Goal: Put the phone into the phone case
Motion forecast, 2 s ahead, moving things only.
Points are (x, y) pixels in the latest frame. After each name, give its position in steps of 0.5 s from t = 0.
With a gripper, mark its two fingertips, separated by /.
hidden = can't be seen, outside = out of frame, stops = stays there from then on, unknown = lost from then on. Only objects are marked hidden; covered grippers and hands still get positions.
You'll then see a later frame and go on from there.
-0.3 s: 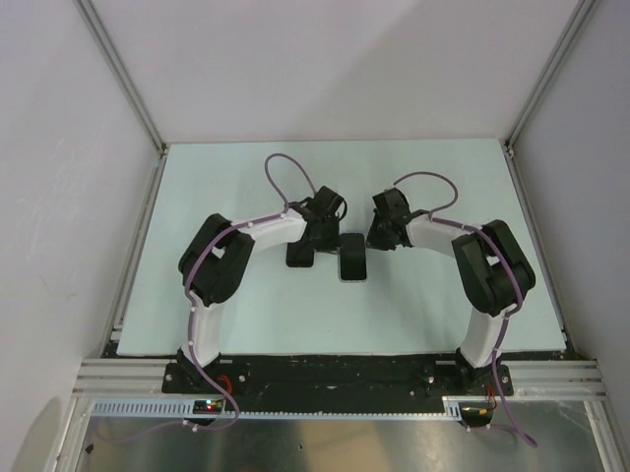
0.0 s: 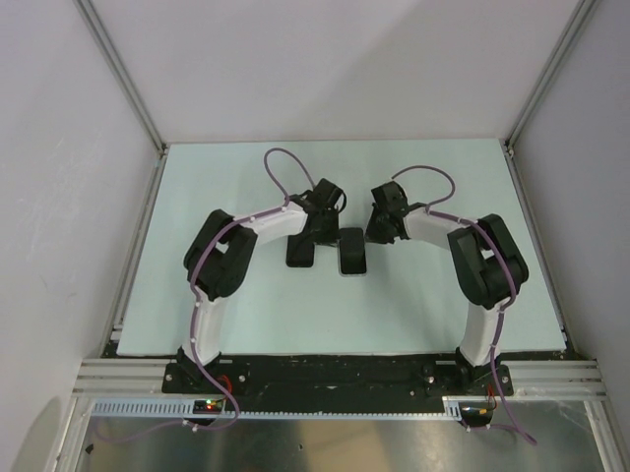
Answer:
robot's left gripper: (336, 245)/(337, 245) (336, 237)/(337, 237) (318, 211)/(333, 209) (254, 232)/(287, 227) (243, 242)/(276, 236)
robot's right gripper: (368, 239)/(368, 239) (368, 232)/(368, 232) (373, 213)/(392, 220) (389, 223)/(419, 230) (390, 232)/(421, 240)

